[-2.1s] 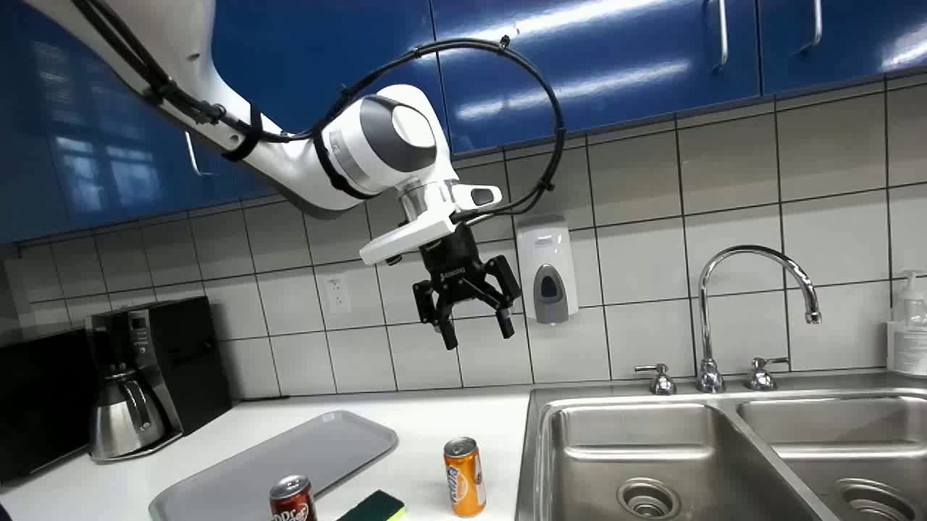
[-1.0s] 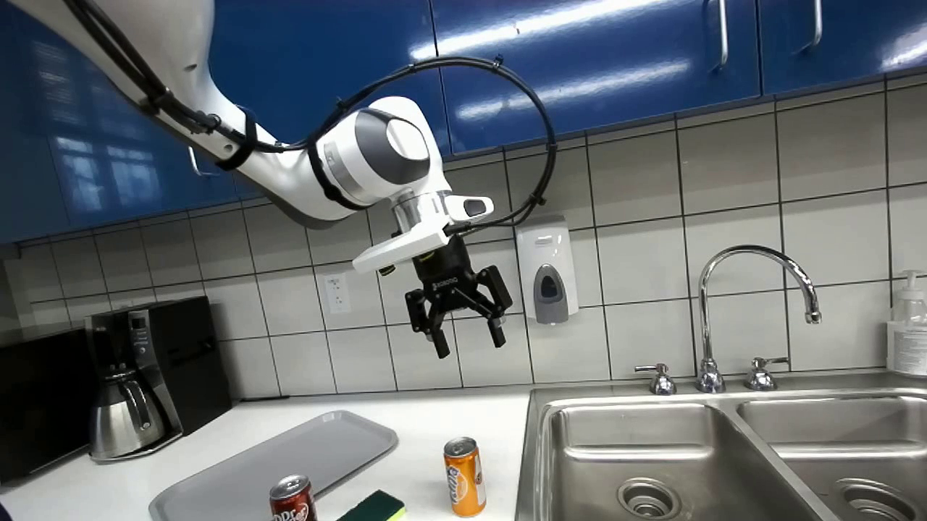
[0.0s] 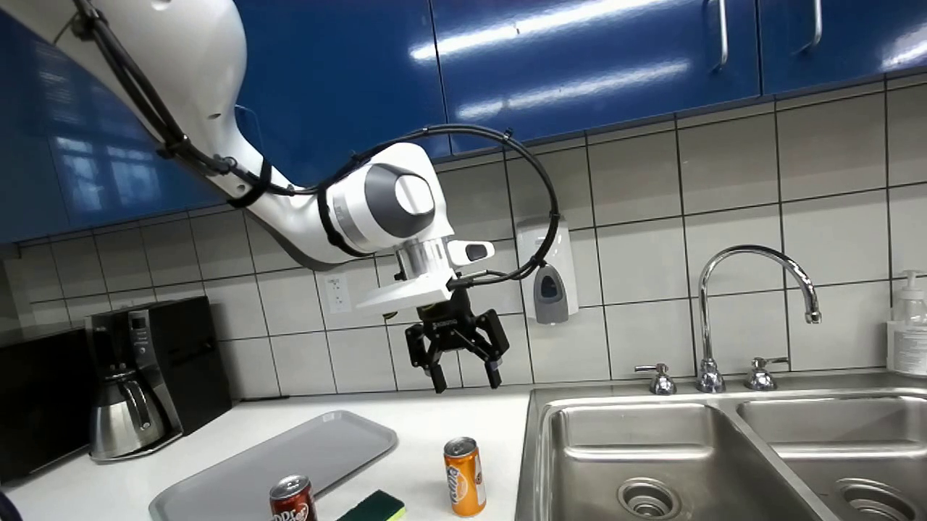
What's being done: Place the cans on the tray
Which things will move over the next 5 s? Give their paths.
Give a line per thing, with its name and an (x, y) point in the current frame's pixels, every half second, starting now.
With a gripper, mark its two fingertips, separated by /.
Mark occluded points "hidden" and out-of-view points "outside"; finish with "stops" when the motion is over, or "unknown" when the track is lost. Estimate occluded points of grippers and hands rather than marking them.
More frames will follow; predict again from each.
gripper: (497, 386)/(445, 392) (494, 409)/(443, 412) (494, 418)/(443, 421) (491, 421)/(441, 427) (488, 426)/(438, 433) (487, 441)/(437, 449) (487, 459)/(435, 467) (491, 468)/(439, 475) (492, 471)/(441, 478) (486, 477)/(450, 482) (485, 477)/(450, 482)

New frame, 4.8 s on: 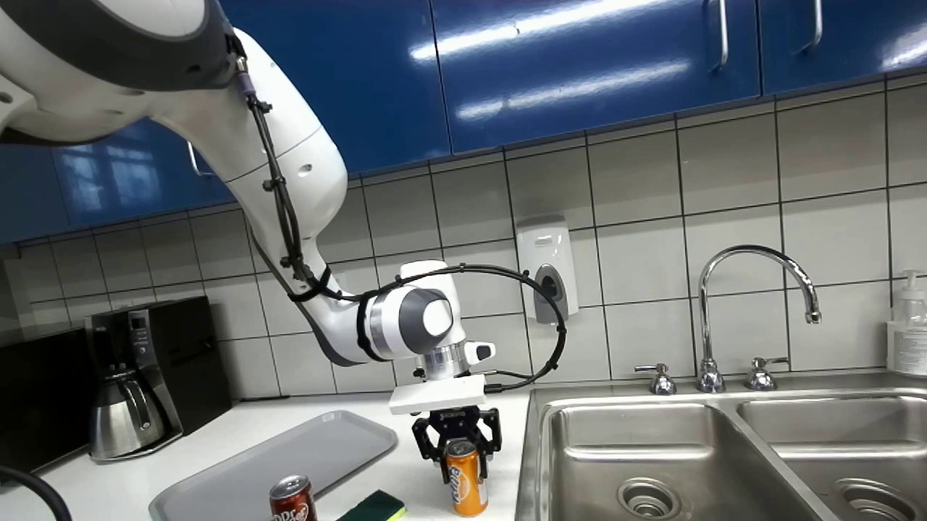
orange soda can: (466, 478) (462, 469) (447, 442) (427, 423) (406, 414) (391, 409) (376, 408) (363, 412) (355, 423) (352, 423) (346, 420)
gripper: (486, 477)/(451, 482) (482, 469)/(448, 474) (469, 440)/(436, 446) (441, 421)/(409, 427) (424, 413)/(393, 419) (409, 407)/(379, 415) (394, 405)/(364, 413) (380, 409)/(350, 417) (372, 417)/(343, 428) (369, 418)/(340, 431) (361, 415)/(333, 428)

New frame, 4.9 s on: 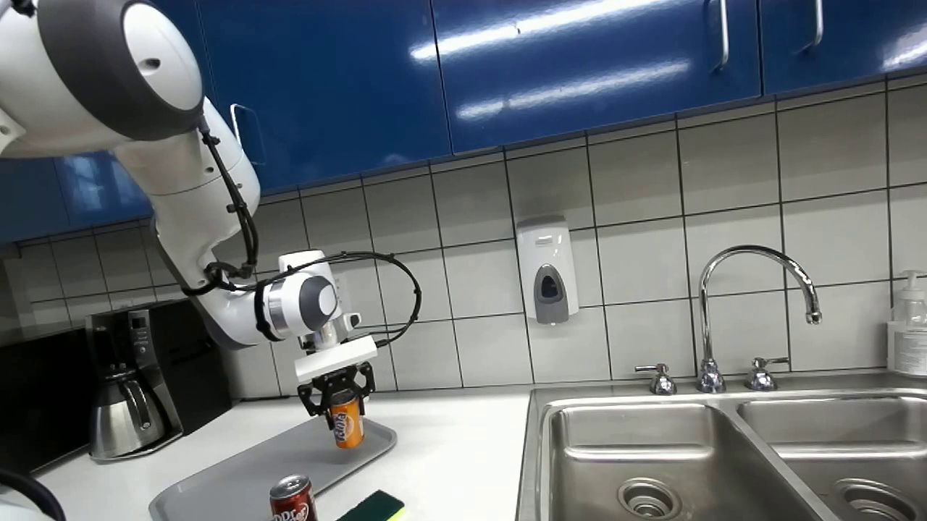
gripper: (362, 415)/(334, 427) (358, 420)/(330, 433) (358, 421)/(330, 435) (360, 419)/(327, 436) (363, 409)/(324, 429) (366, 395)/(327, 414) (364, 386)/(323, 404) (362, 386)/(322, 404) (363, 386)/(322, 405) (358, 380)/(318, 399) (352, 380)/(311, 400)

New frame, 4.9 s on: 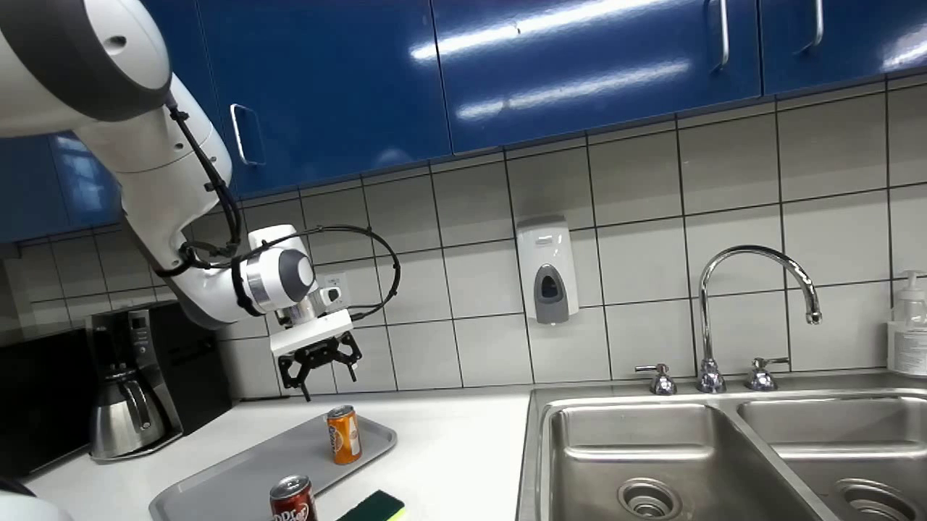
gripper: (353, 380)/(312, 399) (346, 379)/(304, 400) (340, 382)/(297, 404) (335, 397)/(289, 419) (332, 406)/(284, 427) (328, 413)/(279, 432) (328, 416)/(279, 435) (329, 422)/(280, 441) (326, 434)/(276, 454) (321, 446)/(270, 466) (320, 456)/(268, 476)

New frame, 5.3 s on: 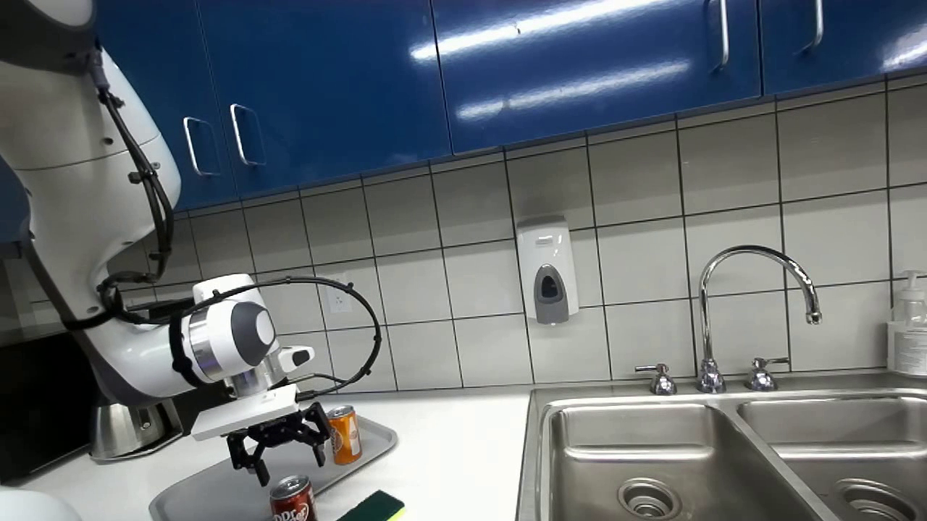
dark red Dr Pepper can: (294, 512) (294, 512) (294, 512) (294, 512) (294, 512) (294, 509) (295, 505) (296, 499) (296, 479) (287, 459) (272, 448)
gripper: (320, 462)/(268, 482) (322, 475)/(269, 495) (322, 485)/(267, 505) (322, 493)/(265, 514) (326, 496)/(269, 517) (321, 503)/(274, 520) (317, 506)/(279, 520) (317, 490)/(280, 503) (317, 469)/(281, 481) (307, 448)/(272, 461) (293, 436)/(258, 449)

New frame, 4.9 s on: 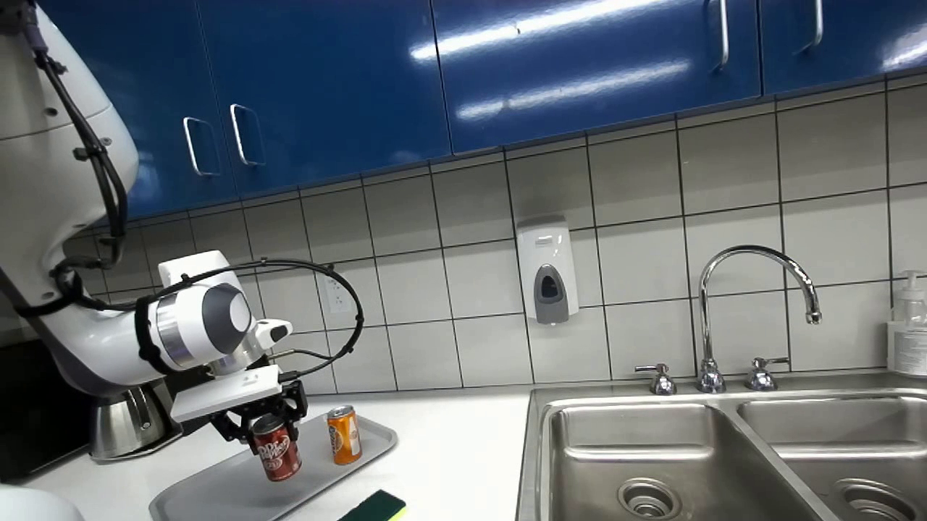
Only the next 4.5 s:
dark red Dr Pepper can: (275, 447) (255, 451) (245, 460) (239, 469) stops
gripper: (295, 437)/(260, 450) (275, 439)/(240, 454) (263, 449)/(228, 464) (258, 457)/(223, 473) (254, 461)/(219, 478) (258, 456)/(211, 478) (260, 442)/(210, 466) (259, 422)/(209, 445) (248, 421)/(195, 447) (231, 430)/(173, 457)

